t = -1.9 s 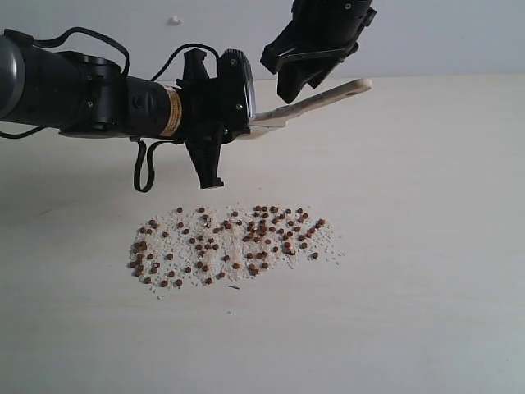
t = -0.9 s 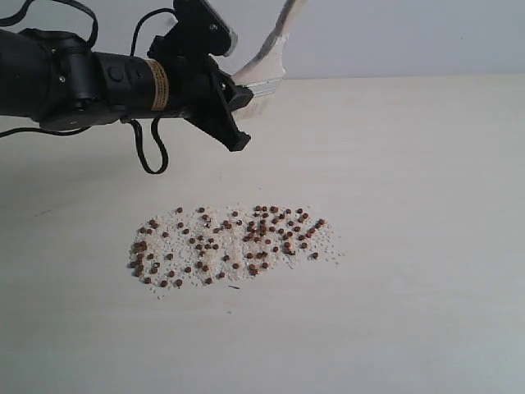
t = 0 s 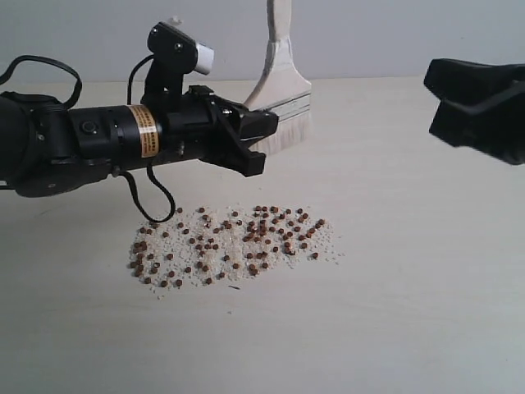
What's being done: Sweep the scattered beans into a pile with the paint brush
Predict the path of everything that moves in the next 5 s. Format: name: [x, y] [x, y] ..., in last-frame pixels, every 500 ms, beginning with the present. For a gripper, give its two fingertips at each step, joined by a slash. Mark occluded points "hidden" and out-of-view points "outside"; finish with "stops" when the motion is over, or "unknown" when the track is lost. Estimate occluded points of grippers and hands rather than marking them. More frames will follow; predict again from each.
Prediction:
white paint brush: [281, 89] [301, 93] [305, 94] [305, 94] [305, 95] [305, 97] [306, 105] [307, 108] [309, 108] stops
robot's left gripper: [325, 142]/[335, 150] [348, 149]/[358, 157] [348, 148]/[359, 157] [348, 148]/[359, 157] [348, 148]/[359, 157] [348, 152]/[358, 160] [349, 161]/[359, 170] stops
robot's right gripper: [427, 71]/[427, 71] [342, 92]/[379, 79] [287, 72]/[341, 52] [269, 66]/[321, 47] [269, 66]/[320, 47] [274, 69]/[325, 53] [270, 100]/[320, 84] [274, 66]/[327, 57] [274, 68]/[324, 61] [286, 67]/[312, 63] [286, 66]/[312, 62]

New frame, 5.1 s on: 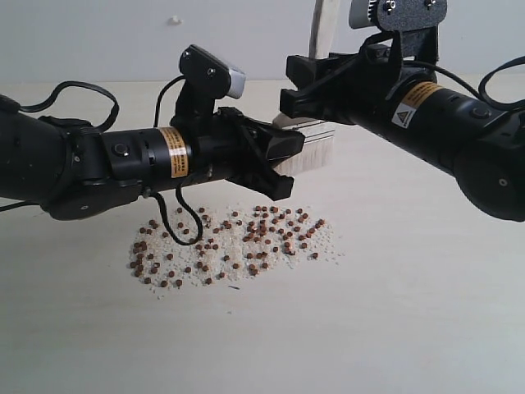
white paint brush: [313, 108] [316, 108] [377, 97] [327, 120] [293, 134] [261, 131] [173, 143] [99, 159] [83, 185] [83, 184] [89, 184]
robot's left gripper: [351, 164]/[361, 173] [349, 166]/[380, 197] [279, 193]/[280, 194] [113, 185]/[113, 185] outside outside stops
robot's right gripper: [286, 66]/[312, 62] [288, 68]/[314, 64] [354, 47]/[382, 43] [299, 114]/[317, 88] [256, 115]/[270, 91] [245, 104]/[258, 82] [138, 114]/[146, 90] [60, 166]/[66, 139] [53, 192]/[61, 166] [54, 190]/[62, 165] [57, 186]/[67, 163]

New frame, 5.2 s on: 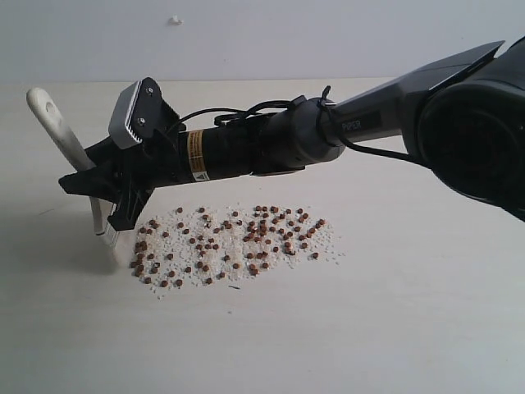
white paint brush: [92, 185] [76, 195] [82, 203] [105, 220] [109, 221] [103, 205] [120, 188] [133, 185] [113, 175] [112, 194] [110, 213]
brown beans and white grains: [228, 245] [228, 245] [228, 245] [238, 245] [240, 245] [241, 245] stops
robot's right gripper: [61, 186]/[71, 163] [41, 193]/[52, 169] [46, 204]/[57, 181] [62, 217]/[73, 195] [70, 222]/[80, 200] [49, 201]/[58, 177] [86, 169]/[99, 149] [103, 187]/[116, 169] [78, 172]/[88, 152] [73, 212]/[81, 190] [56, 217]/[66, 194]

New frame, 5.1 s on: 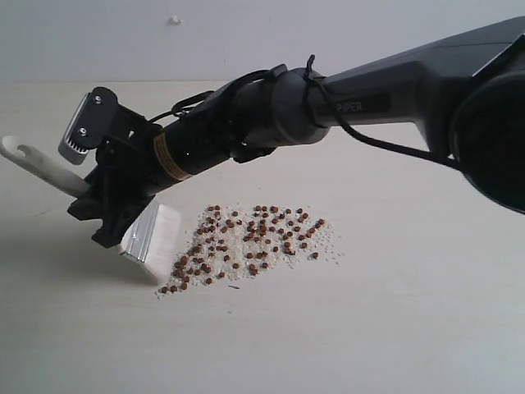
white paint brush: [110, 217] [101, 224] [97, 236] [107, 252] [122, 255] [126, 212] [125, 180] [123, 188] [138, 203] [148, 212] [142, 216]
brown beans and white grains: [245, 245] [245, 245] [245, 245] [247, 245] [252, 244] [253, 244] [253, 244] [253, 244] [254, 244] [258, 243] [259, 242]
robot's right gripper: [67, 215]/[78, 192] [60, 213]/[73, 188] [49, 231]/[59, 204] [58, 250]/[67, 224] [83, 260]/[91, 234] [63, 226]/[72, 198] [100, 171]/[112, 150] [85, 192]/[95, 170] [96, 203]/[107, 183] [119, 204]/[129, 186] [98, 198]/[106, 178]

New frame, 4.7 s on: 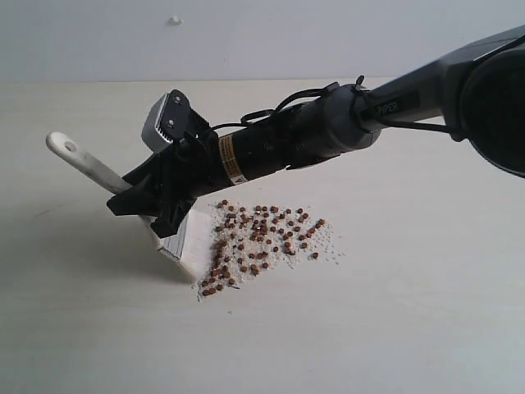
white paint brush: [148, 216] [138, 215] [137, 220] [142, 229] [147, 248] [156, 268] [147, 265] [134, 288] [148, 274] [128, 226] [133, 166]
robot's right gripper: [109, 210]/[117, 190] [92, 205]/[98, 184] [97, 227]/[99, 203] [99, 242]/[97, 213] [102, 256]/[98, 227] [122, 290]/[113, 261] [113, 275]/[105, 246] [97, 320]/[88, 290] [115, 294]/[111, 267] [93, 251]/[88, 222] [88, 125]/[102, 105]

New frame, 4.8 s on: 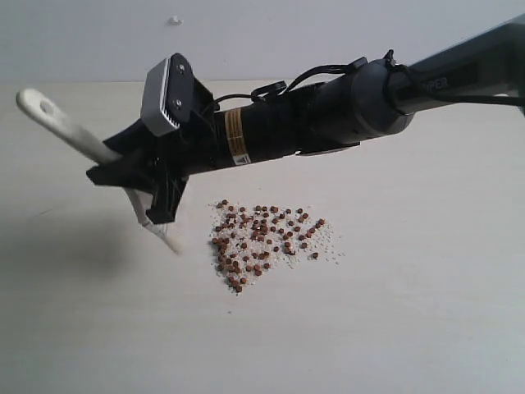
white paint brush: [120, 177] [152, 148] [182, 130] [199, 150] [207, 158] [190, 161] [194, 150] [266, 140] [355, 174] [370, 201] [348, 203]
robot's right gripper: [87, 182]/[94, 157] [116, 97]/[135, 85] [156, 106]/[176, 97] [169, 127]/[187, 116] [175, 134]/[194, 124] [158, 119]/[176, 108] [122, 115]/[138, 97] [228, 127]/[234, 104] [335, 164]/[338, 146] [337, 199]/[338, 178] [319, 197]/[320, 175]

